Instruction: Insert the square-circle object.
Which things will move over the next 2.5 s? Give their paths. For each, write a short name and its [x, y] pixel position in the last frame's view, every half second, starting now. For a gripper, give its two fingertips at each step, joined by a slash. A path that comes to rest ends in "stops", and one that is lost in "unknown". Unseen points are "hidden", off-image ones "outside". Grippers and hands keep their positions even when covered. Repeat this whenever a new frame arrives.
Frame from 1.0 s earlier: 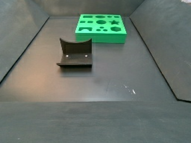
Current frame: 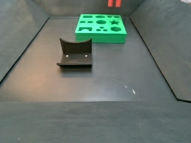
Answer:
red two-pronged square-circle peg: [115, 0] [114, 4] [115, 7] [115, 7] [114, 9] [112, 13]
robot gripper: outside [107, 2]/[121, 2] [108, 5]/[122, 5] [108, 5]/[122, 5] [107, 7]/[121, 7] [106, 11]/[119, 11]

